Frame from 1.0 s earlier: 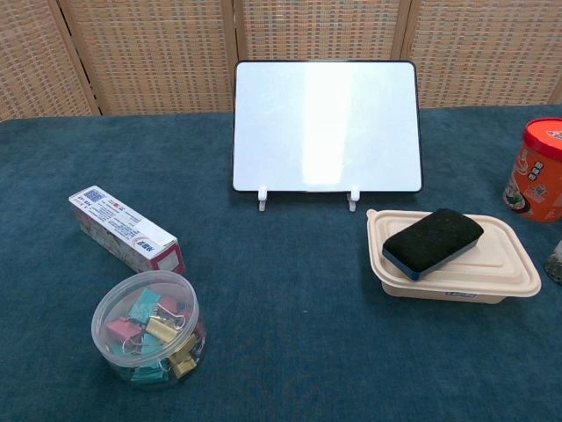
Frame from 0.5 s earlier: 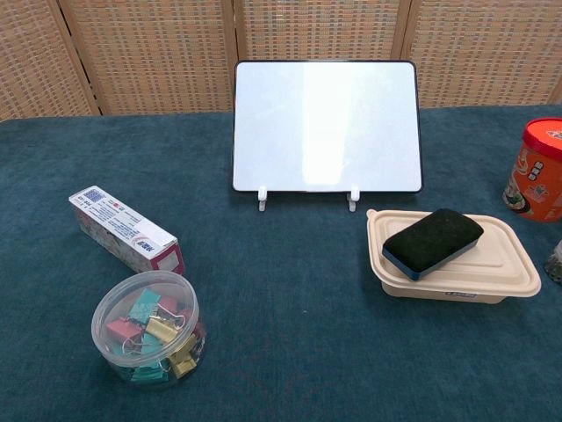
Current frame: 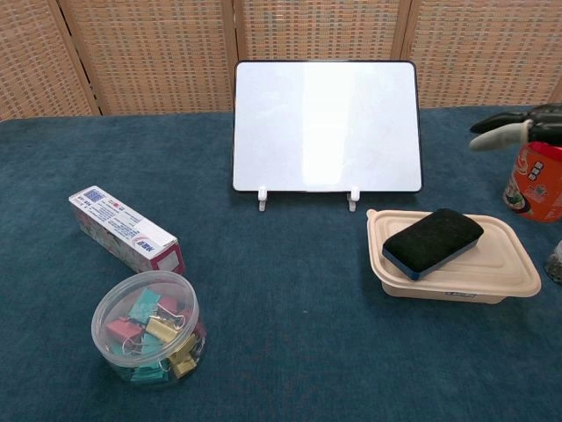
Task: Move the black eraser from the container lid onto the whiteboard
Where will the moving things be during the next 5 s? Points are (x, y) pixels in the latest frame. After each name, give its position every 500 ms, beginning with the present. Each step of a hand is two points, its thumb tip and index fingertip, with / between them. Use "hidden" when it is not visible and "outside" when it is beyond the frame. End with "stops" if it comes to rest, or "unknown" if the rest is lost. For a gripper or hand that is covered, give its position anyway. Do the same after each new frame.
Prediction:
black eraser: (432, 244) (432, 244) (432, 244) (424, 239) (397, 176) (368, 112) (344, 106) (336, 111) (338, 117) stops
five-fingered robot hand: (560, 216)/(472, 146) (472, 236)/(385, 173) (458, 248)/(380, 202) (436, 250)/(389, 220) (404, 188)/(371, 157) (364, 122)/(345, 92) (337, 116)/(324, 88) (328, 121)/(315, 94) (333, 124)/(309, 77) (414, 124)/(374, 27) (537, 132)/(493, 8)

